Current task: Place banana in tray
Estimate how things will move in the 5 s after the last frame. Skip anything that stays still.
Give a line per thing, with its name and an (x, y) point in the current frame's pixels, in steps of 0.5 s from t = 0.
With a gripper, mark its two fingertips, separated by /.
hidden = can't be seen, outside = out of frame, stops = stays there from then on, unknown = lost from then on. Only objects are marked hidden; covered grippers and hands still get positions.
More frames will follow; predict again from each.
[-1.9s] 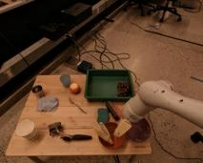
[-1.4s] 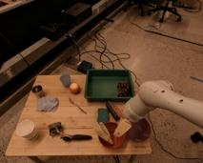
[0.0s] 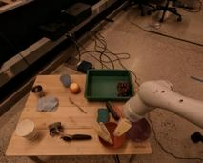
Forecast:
pale yellow banana: (103, 133) (103, 133) (103, 133) (103, 133) (103, 133) (103, 133) (104, 133) (104, 133) (104, 133) (105, 129) (106, 119)
robot's right gripper: (115, 132)/(120, 110) (113, 127)/(118, 105) (111, 125)/(117, 104) (104, 125)/(108, 103) (100, 129)/(104, 107) (97, 133)/(100, 112) (96, 135)/(99, 114) (96, 136)/(98, 115) (96, 130)/(97, 120) (98, 121)/(98, 120) (104, 109)/(104, 107)

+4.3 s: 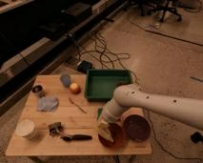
pale yellow banana: (104, 133) (105, 123) (108, 111) (109, 98) (106, 88) (105, 84) (103, 83) (103, 84) (103, 84) (105, 85) (107, 85)
robot's right gripper: (97, 125)/(97, 123) (102, 114)/(102, 112) (108, 99)/(108, 98) (108, 87)/(108, 86) (104, 75)/(105, 74) (105, 71)/(105, 70) (104, 72)/(105, 70) (103, 71)/(104, 70) (103, 73)/(104, 72) (105, 75)/(105, 73) (106, 75)/(107, 74)

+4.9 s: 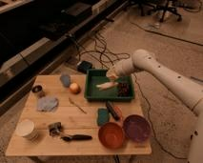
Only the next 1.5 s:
robot's right gripper: (106, 75)/(107, 74) (105, 74)/(105, 73) (103, 73)/(103, 72) (102, 78)/(104, 68)

